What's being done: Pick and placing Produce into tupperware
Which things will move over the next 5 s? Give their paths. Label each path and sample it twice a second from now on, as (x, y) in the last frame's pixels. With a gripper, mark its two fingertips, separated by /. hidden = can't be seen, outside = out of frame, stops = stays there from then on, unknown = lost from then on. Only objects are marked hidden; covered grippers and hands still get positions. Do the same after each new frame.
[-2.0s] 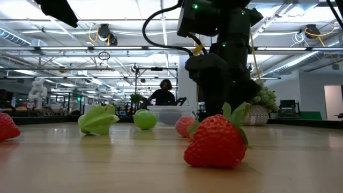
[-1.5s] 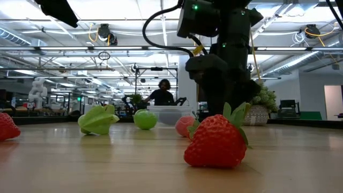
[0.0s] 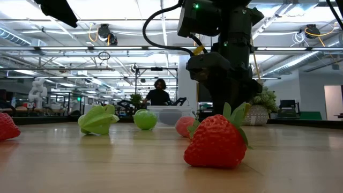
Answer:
small pink peach: hidden hidden hidden (213, 97) (183, 73) (172, 82) (173, 103) (177, 110) (176, 110) (174, 109) (174, 109)
robot's left gripper: (77, 28)/(77, 23) (77, 28)/(77, 23) (77, 28)/(77, 23) (77, 28)/(77, 23) (78, 29)/(78, 24) (86, 37)/(86, 36) (88, 38)/(88, 39) stops
robot's right gripper: (223, 121)/(231, 123) (222, 121)/(228, 122) (220, 121)/(227, 122) (210, 91)/(217, 95) (174, 60)/(179, 65) (171, 79)/(175, 83) (171, 103)/(176, 104) (178, 109)/(182, 110) (175, 108)/(179, 109) stops

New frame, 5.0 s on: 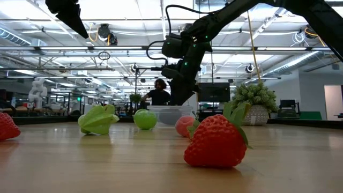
green starfruit: (98, 120) (98, 120) (98, 120) (98, 120) (98, 120) (98, 120) (98, 120) (104, 120) (110, 121) (114, 121) (114, 121)
robot's left gripper: (88, 38)/(88, 39) (88, 38)/(88, 39) (88, 38)/(88, 39) (93, 55)/(90, 48) (109, 82)/(110, 75) (107, 93)/(116, 84) (95, 97)/(110, 86) (118, 101)/(138, 92) (109, 110)/(131, 106) (92, 103)/(113, 101) (88, 101)/(109, 99)
robot's right gripper: (173, 107)/(177, 108) (169, 105)/(176, 108) (162, 90)/(168, 95) (166, 57)/(173, 68) (179, 61)/(184, 69) (197, 60)/(200, 60) (205, 44)/(209, 45) (214, 57)/(215, 57) (219, 73)/(218, 71) stops

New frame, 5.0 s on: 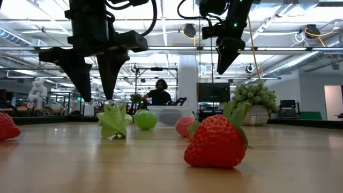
robot's left gripper: (88, 101)/(109, 99) (92, 102)/(111, 100) (92, 102)/(110, 101) (101, 103)/(118, 100) (103, 103)/(119, 100) (88, 112)/(108, 112) (93, 115)/(128, 107) (100, 114)/(141, 99) (101, 113)/(144, 93) (99, 132)/(143, 117) (97, 138)/(140, 125)

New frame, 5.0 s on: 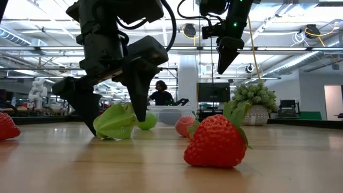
green starfruit: (116, 122) (109, 122) (120, 108) (128, 97) (136, 87) (145, 80) (157, 87) (165, 93) (169, 95) (171, 96) (172, 98)
robot's left gripper: (97, 138)/(140, 125) (102, 137)/(133, 129) (117, 119)/(141, 109) (120, 99)/(142, 88) (135, 89)/(149, 82) (145, 87)/(155, 82) (158, 91)/(168, 86) (166, 103)/(176, 98) (167, 102)/(177, 98) (172, 99)/(181, 95) (171, 100)/(181, 97)
robot's right gripper: (220, 73)/(219, 72) (220, 73)/(219, 72) (220, 73)/(219, 72) (217, 72)/(216, 69) (210, 68)/(210, 64) (209, 68)/(211, 65) (204, 63)/(206, 58) (200, 55)/(203, 49) stops

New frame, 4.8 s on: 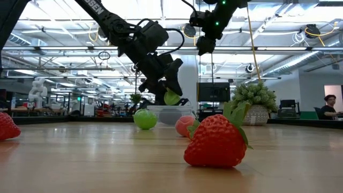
green starfruit: (172, 96) (171, 100) (170, 108) (170, 110) (170, 112) stops
robot's left gripper: (173, 100)/(182, 96) (171, 104)/(181, 101) (174, 111)/(184, 108) (175, 112)/(185, 108) (173, 113)/(184, 109) (177, 101)/(189, 95) (129, 96)/(141, 95) (130, 98)/(142, 96) (136, 106)/(148, 104) (138, 115)/(151, 114) (140, 120)/(153, 119)

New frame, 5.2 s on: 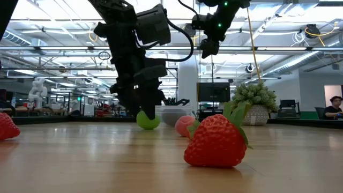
round green fruit: (148, 120) (148, 120) (148, 120) (148, 120) (148, 120) (147, 117) (148, 102) (158, 85) (161, 94) (165, 102) (166, 106)
robot's left gripper: (140, 120)/(153, 119) (141, 119)/(154, 119) (141, 119)/(155, 119) (143, 119)/(153, 118) (142, 119)/(152, 118) (141, 119)/(151, 119) (143, 96)/(153, 93) (155, 83)/(164, 80) (160, 89)/(168, 87) (161, 102)/(170, 100) (161, 105)/(169, 103)
robot's right gripper: (203, 58)/(206, 52) (203, 58)/(206, 52) (203, 58)/(206, 52) (203, 58)/(206, 52) (203, 58)/(206, 52) (203, 58)/(206, 52) (202, 57)/(205, 51) (200, 55)/(203, 49) (197, 52)/(200, 45) stops

